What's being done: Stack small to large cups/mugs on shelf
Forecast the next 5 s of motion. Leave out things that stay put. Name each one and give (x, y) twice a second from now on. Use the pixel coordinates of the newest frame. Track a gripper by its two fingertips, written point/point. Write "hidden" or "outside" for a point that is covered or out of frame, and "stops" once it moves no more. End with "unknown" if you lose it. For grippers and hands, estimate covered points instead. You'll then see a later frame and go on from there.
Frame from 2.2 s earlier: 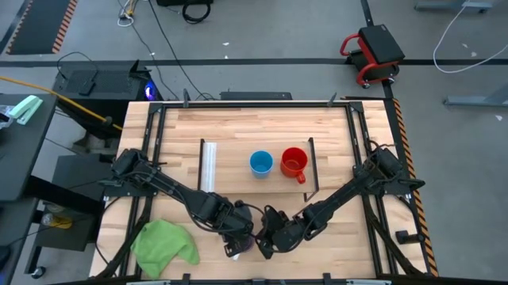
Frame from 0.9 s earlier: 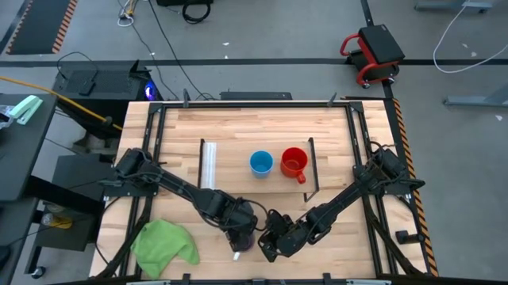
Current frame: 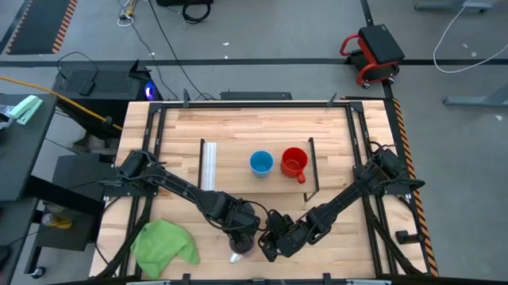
purple mug with white handle: (241, 244) (240, 241) (239, 209) (233, 192) (227, 175) (223, 165) stops
robot's left gripper: (238, 234)/(238, 234) (236, 228)/(236, 228) (234, 196)/(234, 196) (233, 172)/(233, 172) (216, 161)/(216, 161) (214, 154)/(215, 155) (216, 156)/(216, 156) (215, 156)/(217, 157) (216, 158)/(218, 160) (218, 155)/(221, 156) (217, 150)/(220, 152)
robot's right gripper: (260, 240)/(261, 240) (270, 238)/(271, 238) (287, 220)/(287, 220) (298, 221)/(298, 221) (299, 221)/(299, 221) (297, 219)/(297, 219) (294, 214)/(294, 214) stops

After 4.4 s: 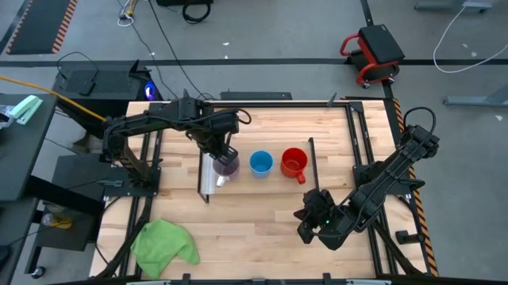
robot's left gripper: (218, 155)/(221, 156) (218, 151)/(220, 153) (205, 144)/(207, 146) (204, 139)/(205, 141) (204, 143)/(205, 146) (189, 142)/(188, 146) (186, 154)/(185, 157) (210, 179)/(210, 181) (211, 184)/(212, 186) (216, 183)/(217, 185) (222, 185)/(223, 187)
robot's right gripper: (294, 214)/(294, 214) (294, 214)/(294, 213) (295, 209)/(296, 208) (322, 183)/(322, 183) (336, 182)/(336, 181) (387, 175)/(386, 174) (403, 179)/(401, 179) (333, 186)/(333, 186) (325, 190)/(325, 190) stops

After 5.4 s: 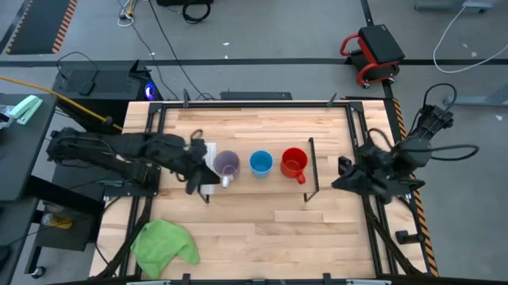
robot's left gripper: (220, 180)/(221, 182) (201, 168)/(200, 171) (178, 156)/(176, 159) (146, 144)/(143, 147) (125, 139)/(122, 142) (134, 143)/(131, 146) (153, 153)/(150, 156) (173, 165)/(170, 168) (187, 173)/(185, 175) (189, 175)/(188, 177) (196, 176)/(195, 180)
robot's right gripper: (331, 185)/(330, 185) (380, 164)/(379, 164) (411, 140)/(409, 140) (437, 125)/(436, 124) (450, 111)/(448, 110) (449, 111)/(448, 110) (425, 145)/(424, 144) (397, 159)/(396, 159) (385, 161)/(384, 161) (366, 162)/(366, 161) (325, 154)/(325, 153)

